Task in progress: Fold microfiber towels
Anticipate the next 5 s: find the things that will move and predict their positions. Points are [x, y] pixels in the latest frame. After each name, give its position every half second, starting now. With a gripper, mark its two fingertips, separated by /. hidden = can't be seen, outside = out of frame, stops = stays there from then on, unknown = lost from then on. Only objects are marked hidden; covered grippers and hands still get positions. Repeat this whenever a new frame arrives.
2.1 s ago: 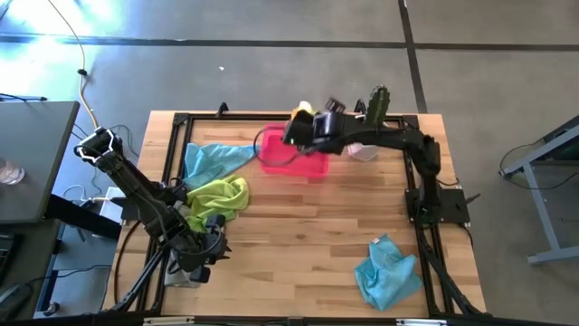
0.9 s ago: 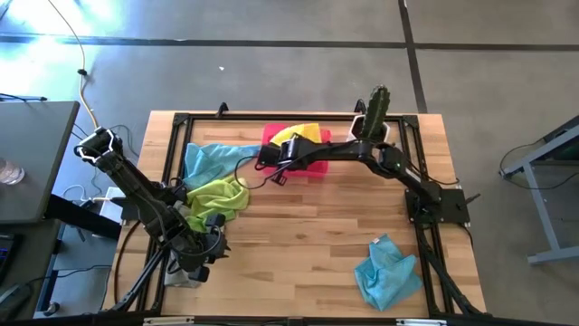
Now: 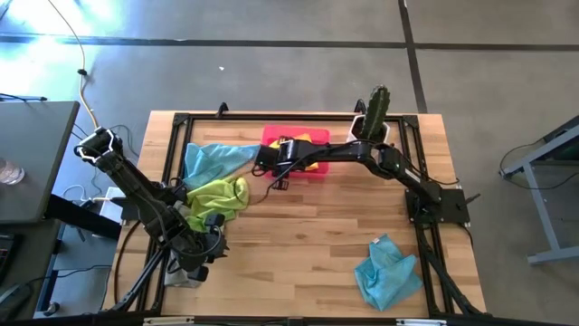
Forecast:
blue microfiber towel: [387, 273] [387, 273] [387, 273] [387, 273] [387, 273] [387, 273] [387, 273] [387, 273] [377, 270] [324, 230] [314, 229]
robot's left gripper: [228, 251]/[226, 256] [227, 250]/[226, 255] [226, 249]/[224, 254] [223, 248]/[221, 253] [228, 242]/[226, 247] [239, 238]/[238, 243] [250, 242]/[249, 248] stops
robot's right gripper: [278, 168]/[279, 161] [270, 161]/[270, 155] [283, 164]/[284, 158] [290, 163]/[290, 157] [312, 179]/[312, 175] [339, 245]/[341, 241] [363, 290]/[370, 286] [383, 291]/[393, 288] [362, 287]/[370, 283] [320, 252]/[325, 246] [306, 253]/[310, 245]

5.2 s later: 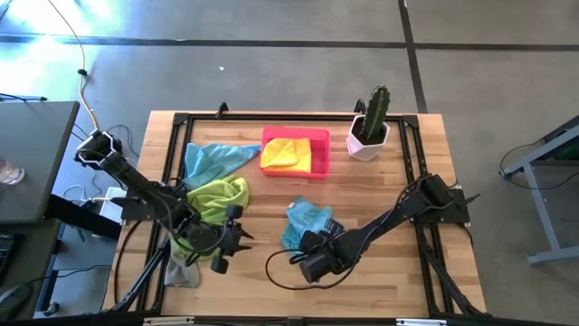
blue microfiber towel: [309, 229] [310, 229] [310, 230] [309, 231] [305, 233] [301, 235] [290, 235] [280, 235] [278, 235] stops
robot's left gripper: [254, 239]/[253, 247] [282, 242]/[279, 253] [298, 237]/[297, 247] [298, 240]/[298, 249] [297, 251]/[297, 251] [282, 259]/[282, 260] [276, 249]/[276, 249] [269, 231]/[269, 231] [264, 231]/[264, 231] [264, 230]/[264, 230] [258, 234]/[258, 234]
robot's right gripper: [311, 251]/[315, 243] [320, 266]/[324, 258] [327, 275]/[331, 268] [327, 275]/[331, 267] [320, 268]/[324, 259] [296, 254]/[297, 245] [281, 253]/[280, 244] [282, 267]/[280, 258] [283, 262]/[284, 253] [294, 263]/[294, 256] [296, 255]/[296, 255]

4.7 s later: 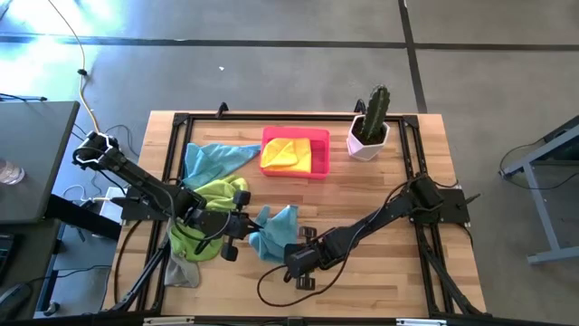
robot's left gripper: [263, 229]/[263, 229] [256, 235]/[256, 235] [256, 236]/[256, 239] [254, 244]/[251, 250] [251, 243]/[249, 249] [247, 250]/[244, 255] [245, 251]/[242, 257] [247, 245]/[245, 251] [251, 249]/[249, 254] [245, 257]/[242, 263] [249, 253]/[247, 259]
robot's right gripper: [294, 261]/[295, 259] [297, 257]/[297, 257] [303, 253]/[303, 253] [295, 248]/[295, 248] [292, 252]/[292, 252] [298, 250]/[298, 250] [302, 249]/[302, 249] [302, 249]/[302, 249] [303, 250]/[303, 250] [314, 237]/[314, 237] [307, 226]/[307, 226]

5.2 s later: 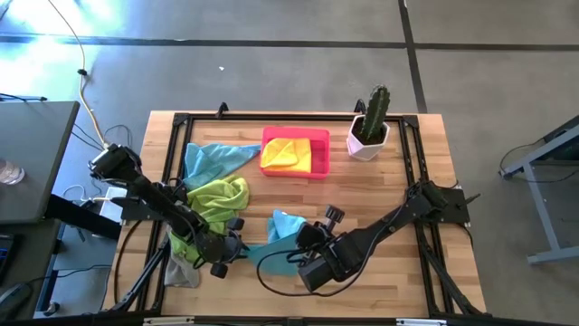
blue microfiber towel: [280, 245] [281, 243] [281, 238] [284, 232] [287, 226] [286, 231] [284, 223] [286, 203] [286, 197] [284, 214] [283, 224]
robot's left gripper: [249, 252]/[247, 258] [250, 259]/[248, 265] [252, 260]/[250, 266] [258, 253]/[256, 258] [261, 248]/[261, 248] [256, 238]/[256, 238] [248, 208]/[248, 208] [251, 170]/[251, 170] [255, 153]/[255, 153] [245, 218]/[245, 218] [242, 252]/[242, 252]
robot's right gripper: [307, 226]/[307, 226] [306, 219]/[306, 219] [302, 204]/[302, 204] [299, 198]/[299, 198] [299, 200]/[299, 200] [306, 219]/[306, 219] [324, 220]/[324, 220] [330, 213]/[330, 213] [328, 186]/[328, 186] [326, 234]/[326, 234] [327, 273]/[327, 273]

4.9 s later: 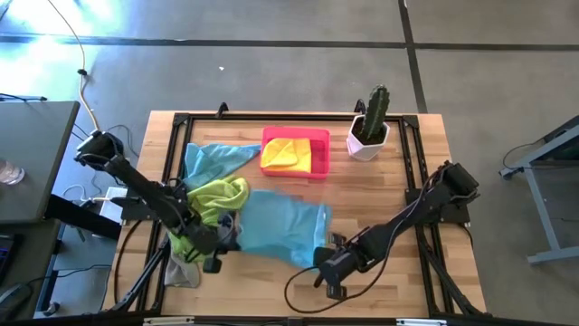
blue microfiber towel: [283, 228] [284, 207] [284, 186] [285, 177] [290, 213] [293, 233] [293, 229] [293, 225] stops
robot's left gripper: [240, 251]/[240, 251] [254, 214]/[254, 214] [252, 162]/[252, 162] [248, 173]/[248, 173] [250, 249]/[250, 249] [250, 256]/[250, 256] [246, 223]/[246, 223] [246, 203]/[246, 203] [250, 199]/[250, 199] [254, 190]/[254, 190] [253, 199]/[253, 205]
robot's right gripper: [323, 273]/[323, 273] [338, 230]/[338, 230] [338, 189]/[338, 189] [342, 199]/[342, 199] [334, 259]/[334, 259] [342, 265]/[342, 265] [336, 231]/[336, 231] [338, 225]/[338, 225] [339, 220]/[339, 216] [341, 234]/[344, 227] [336, 240]/[339, 233]

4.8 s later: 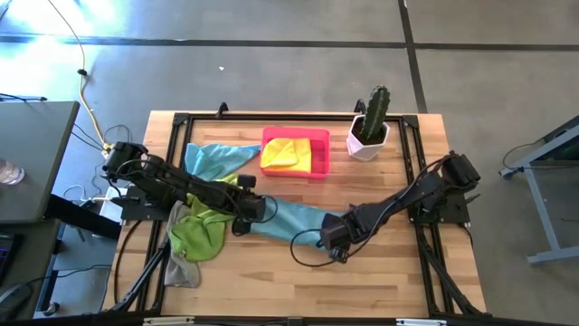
robot's left gripper: [254, 202]/[254, 204] [252, 200]/[251, 208] [249, 221]/[248, 228] [246, 227]/[244, 234] [255, 213]/[253, 220] [257, 211]/[256, 218] [253, 212]/[253, 219] [251, 217]/[251, 224] [254, 215]/[253, 222] [252, 219]/[251, 226] [250, 230]/[249, 237]
robot's right gripper: [336, 240]/[339, 233] [337, 241]/[340, 233] [339, 240]/[340, 232] [347, 234]/[348, 226] [342, 229]/[344, 221] [345, 222]/[348, 215] [346, 222]/[349, 216] [351, 219]/[355, 213] [350, 228]/[356, 225] [348, 233]/[354, 229] [346, 227]/[353, 224]

